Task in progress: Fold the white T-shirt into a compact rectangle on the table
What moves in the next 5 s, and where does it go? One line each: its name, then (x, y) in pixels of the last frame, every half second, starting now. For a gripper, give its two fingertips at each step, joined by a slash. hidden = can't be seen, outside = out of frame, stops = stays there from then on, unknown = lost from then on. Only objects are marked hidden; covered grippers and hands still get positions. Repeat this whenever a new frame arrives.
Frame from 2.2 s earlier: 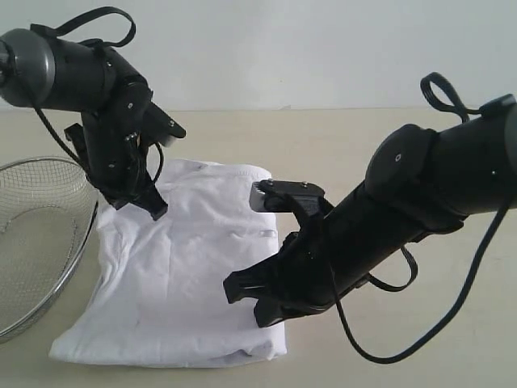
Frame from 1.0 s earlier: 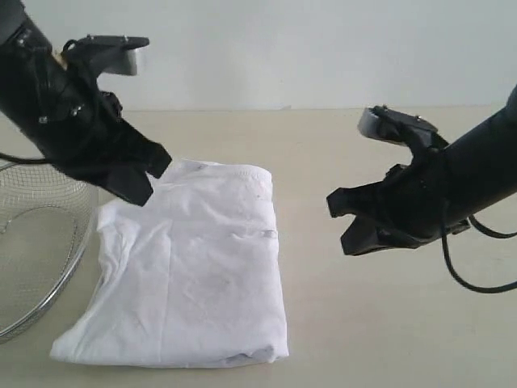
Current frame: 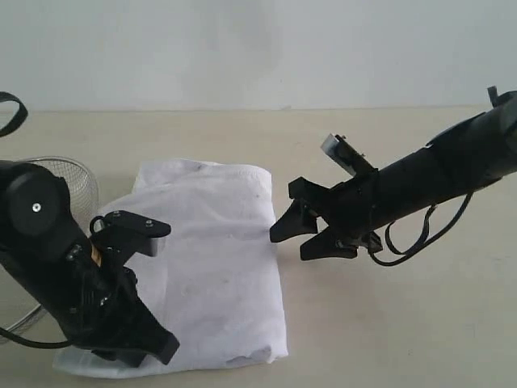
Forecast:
white T-shirt: (188, 274) (188, 276) (187, 275) (185, 274) (264, 237) (344, 200) (408, 169) stops
robot's left gripper: (139, 356)/(142, 358) (138, 364)/(141, 366) (139, 362)/(142, 364) (144, 346)/(148, 348) (134, 230)/(138, 231) (88, 224)/(91, 226) (88, 222)/(91, 224) (88, 221)/(92, 223) (88, 221)/(92, 223) (88, 221)/(92, 223) (106, 198)/(109, 199)
robot's right gripper: (269, 240)/(298, 257) (242, 243)/(272, 258) (223, 251)/(247, 261) (235, 255)/(237, 255) (335, 217)/(336, 218) (419, 158)/(420, 159) (445, 163)/(446, 164) (446, 167)/(450, 169) (446, 160)/(489, 177) (483, 104)/(510, 114) (484, 119)/(484, 119)

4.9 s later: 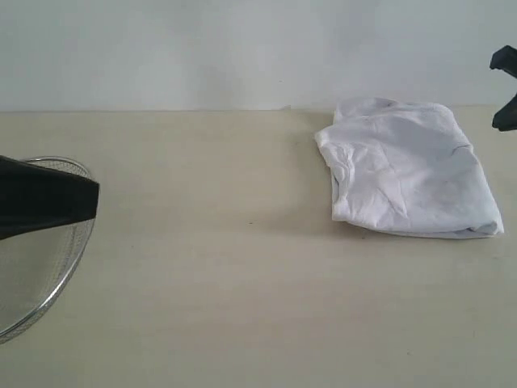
robot's left gripper: (96, 200)/(99, 201) (131, 160)/(133, 160) (141, 195)/(143, 195) (141, 193)/(143, 193) outside outside outside outside outside stops
robot's right gripper: (495, 123)/(495, 123) (464, 158)/(464, 158) (421, 216)/(421, 216) (421, 217)/(421, 217) (420, 217)/(421, 217) (420, 217)/(421, 217) (420, 217)/(421, 217) (420, 217)/(420, 217) (420, 217)/(420, 217) (428, 204)/(428, 204) outside

